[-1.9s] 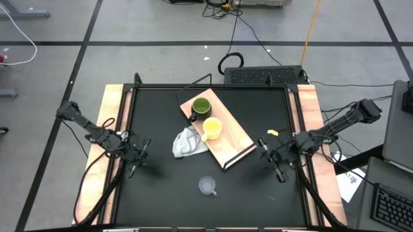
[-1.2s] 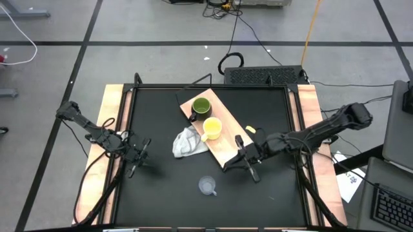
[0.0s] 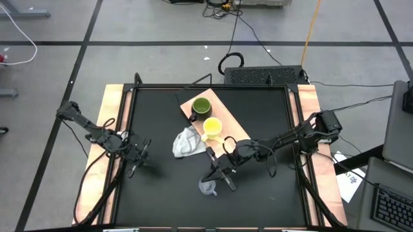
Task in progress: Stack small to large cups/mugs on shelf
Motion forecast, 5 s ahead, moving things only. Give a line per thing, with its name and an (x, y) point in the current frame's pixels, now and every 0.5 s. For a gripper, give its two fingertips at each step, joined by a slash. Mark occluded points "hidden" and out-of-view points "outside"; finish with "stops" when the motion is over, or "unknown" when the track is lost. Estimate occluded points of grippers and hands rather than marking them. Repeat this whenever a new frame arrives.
right gripper: (201, 180)/(202, 182) (197, 179)/(198, 180) (199, 178)/(201, 180) (206, 186)/(208, 188) (206, 185)/(208, 186) (206, 184)/(211, 189) (206, 184)/(214, 191) stops

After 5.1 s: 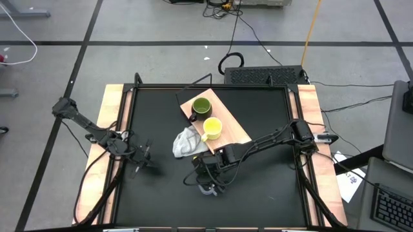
clear plastic cup: (207, 186) (208, 186) (209, 187) (207, 186) (204, 186) (202, 187) (200, 166) (203, 156) (206, 150) (210, 146) (213, 144)
right gripper: (206, 186)/(214, 191) (209, 187)/(215, 191) (214, 189)/(216, 191) (212, 188)/(213, 190) (209, 188)/(211, 189) (207, 189)/(209, 191) (206, 170)/(207, 171) (208, 159)/(210, 160) (211, 153)/(213, 154) (215, 149)/(217, 150) (218, 147)/(220, 149)

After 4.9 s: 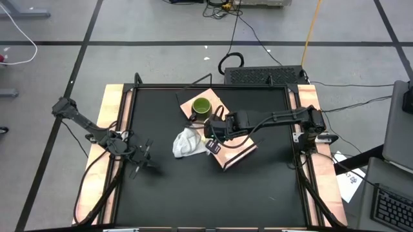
clear plastic cup: (212, 144) (213, 146) (217, 146) (223, 145) (224, 143) (225, 144) (224, 145) (225, 148) stops
right gripper: (217, 147)/(219, 148) (219, 149)/(220, 150) (222, 148)/(224, 150) (228, 147)/(230, 148) (228, 146)/(230, 147) (229, 146)/(231, 148) (228, 148)/(230, 149) (230, 150)/(232, 151) (229, 148)/(233, 151) (228, 146)/(235, 151) (226, 144)/(237, 151)

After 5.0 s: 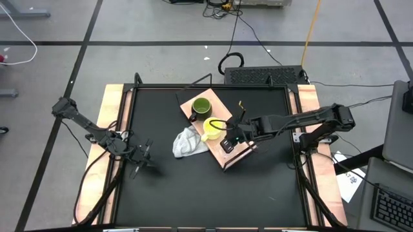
left gripper: (157, 166)/(157, 168) (159, 161)/(159, 162) (161, 156)/(161, 158) (163, 151)/(163, 153) (165, 147)/(165, 148) (167, 144)/(167, 145) (169, 143)/(169, 145) (169, 145)/(169, 146) (169, 147)/(168, 148) stops
right gripper: (226, 144)/(237, 151) (234, 134)/(246, 149) (241, 134)/(250, 148) (248, 140)/(253, 148) (253, 145)/(254, 148) (252, 143)/(254, 145) (251, 138)/(252, 140) (255, 144)/(255, 145) (259, 148)/(259, 150) (262, 152)/(263, 153) (269, 152)/(270, 153)

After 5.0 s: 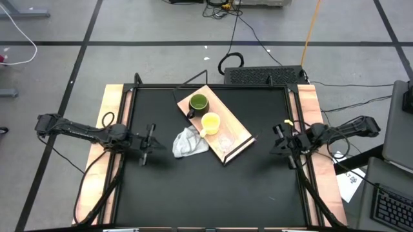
left gripper: (166, 148)/(166, 149) (166, 148)/(165, 149) (168, 146)/(167, 148) (166, 141)/(166, 142) (161, 137)/(161, 138) (160, 136)/(160, 137) (162, 137)/(162, 138) stops
right gripper: (269, 152)/(270, 153) (274, 154)/(275, 156) (272, 156)/(272, 158) (274, 156)/(275, 158) (276, 159)/(276, 160) (275, 157)/(277, 162) (274, 153)/(278, 163) (273, 151)/(279, 163) (271, 154)/(275, 161) (270, 156)/(271, 159) (270, 156)/(271, 159)

